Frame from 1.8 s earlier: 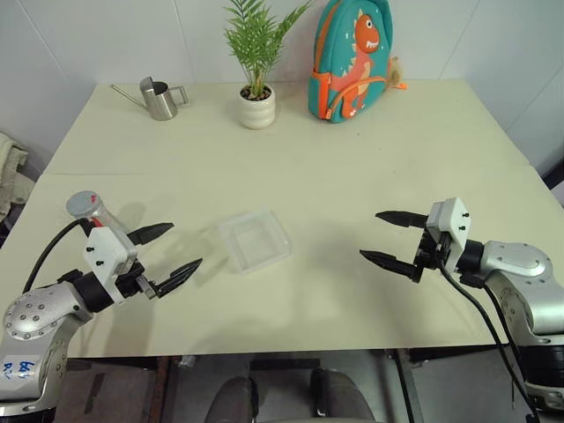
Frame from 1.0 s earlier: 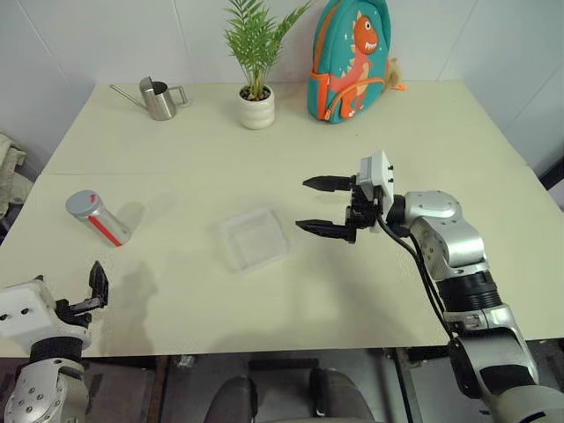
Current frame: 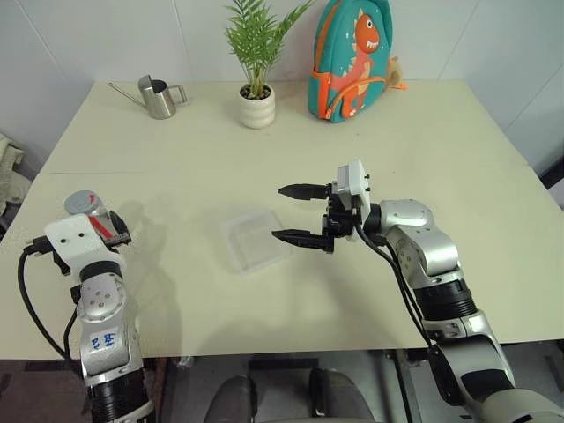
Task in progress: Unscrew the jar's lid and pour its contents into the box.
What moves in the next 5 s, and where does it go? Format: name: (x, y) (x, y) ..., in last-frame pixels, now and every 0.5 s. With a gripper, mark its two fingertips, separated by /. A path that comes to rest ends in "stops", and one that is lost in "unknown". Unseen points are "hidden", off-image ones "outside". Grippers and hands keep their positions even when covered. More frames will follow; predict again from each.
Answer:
silver jar with red stripe: (100, 221) (93, 223) (92, 220) (139, 191) (216, 210) (244, 220) (250, 222) (253, 228) (256, 239) (253, 237) (248, 232)
gray lid with red arrow: (83, 204) (76, 206) (77, 203) (123, 171) (205, 186) (238, 197) (244, 199) (249, 205) (253, 216) (249, 215) (243, 209)
left gripper: (69, 220)/(111, 211) (67, 218)/(107, 208) (70, 213)/(99, 204) (130, 178)/(159, 179) (215, 192)/(234, 206) (243, 206)/(259, 225) (249, 208)/(266, 227) (258, 212)/(274, 232) (270, 223)/(280, 247) (268, 222)/(277, 247) (262, 217)/(271, 240)
right gripper: (278, 191)/(271, 233) (279, 190)/(271, 232) (282, 196)/(273, 234) (286, 191)/(275, 230) (257, 167)/(241, 207) (240, 168)/(221, 209) (238, 176)/(223, 209) (238, 187)/(232, 216) (236, 199)/(241, 235) (243, 188)/(253, 235) (240, 176)/(247, 229)

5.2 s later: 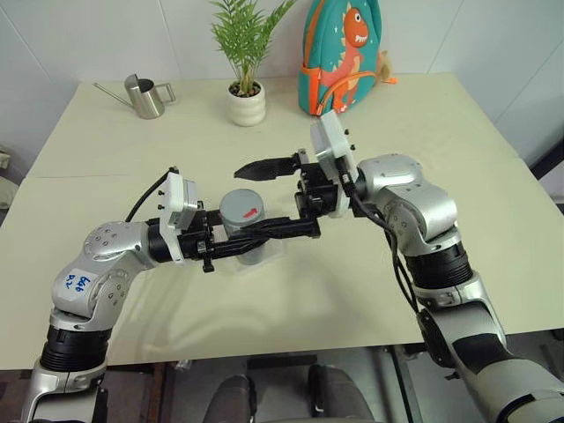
right gripper: (234, 174)/(240, 229) (220, 172)/(223, 225) (251, 159)/(253, 209) (268, 148)/(267, 194) (231, 162)/(234, 214) (225, 174)/(227, 224) (224, 177)/(226, 227) (253, 174)/(254, 219) (264, 180)/(271, 226) (227, 185)/(236, 234) (228, 181)/(235, 228)

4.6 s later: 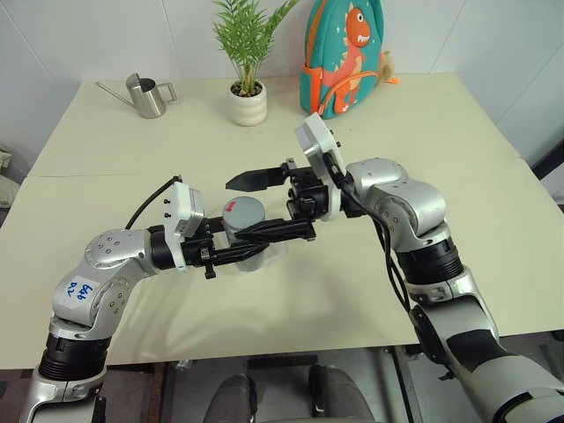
silver jar with red stripe: (247, 236) (246, 237) (246, 237) (247, 237) (246, 238) (246, 241) (246, 241) (246, 241) (236, 235) (212, 216) (196, 201)
gray lid with red arrow: (243, 214) (243, 215) (242, 215) (243, 215) (243, 216) (243, 212) (241, 197) (240, 181) (275, 168) (349, 211) (343, 216)
left gripper: (261, 221)/(271, 244) (260, 221)/(270, 244) (260, 221)/(270, 244) (260, 221)/(270, 244) (260, 223)/(270, 246) (260, 225)/(270, 248) (260, 225)/(270, 248) (260, 225)/(270, 248) (250, 219)/(261, 242) (225, 201)/(239, 221) (207, 187)/(219, 205)
right gripper: (226, 185)/(234, 234) (228, 179)/(235, 226) (230, 174)/(237, 218) (219, 186)/(227, 235) (222, 176)/(229, 215) (227, 150)/(232, 178) (221, 153)/(226, 181) (215, 156)/(221, 184) (257, 151)/(255, 174) (347, 196)/(327, 214) (330, 196)/(325, 233)

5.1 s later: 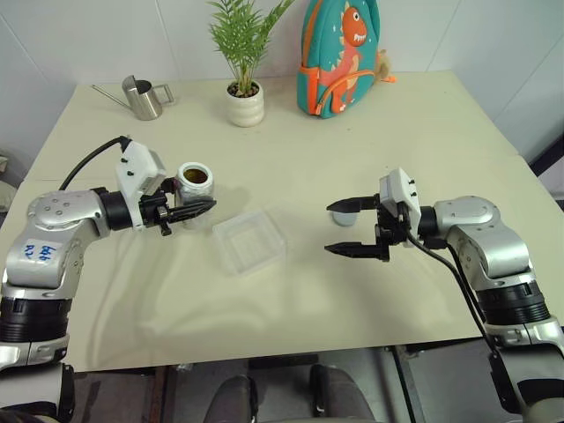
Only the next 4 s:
silver jar with red stripe: (196, 197) (217, 182) (234, 169) (167, 190) (99, 211) (48, 232) (45, 240) (42, 249) (39, 256)
small brown oval pellet: hidden hidden (251, 216) (257, 226) (264, 236) (269, 244) (265, 245) (261, 247) (258, 248)
small brown oval pellet: hidden hidden (246, 209) (258, 226) (270, 242) (280, 256) (277, 257) (274, 257) (271, 258)
left gripper: (204, 182)/(217, 202) (230, 180)/(240, 184) (251, 176)/(259, 169) (173, 192)/(189, 185) (95, 208)/(118, 201) (35, 223)/(65, 215) (78, 225)/(108, 234) (121, 226)/(151, 252) (168, 225)/(195, 268)
right gripper: (326, 208)/(323, 248) (321, 208)/(316, 247) (315, 209)/(308, 247) (311, 210)/(305, 248) (308, 212)/(303, 249) (303, 214)/(299, 252) (311, 210)/(306, 248) (318, 206)/(314, 244) (328, 201)/(323, 239)

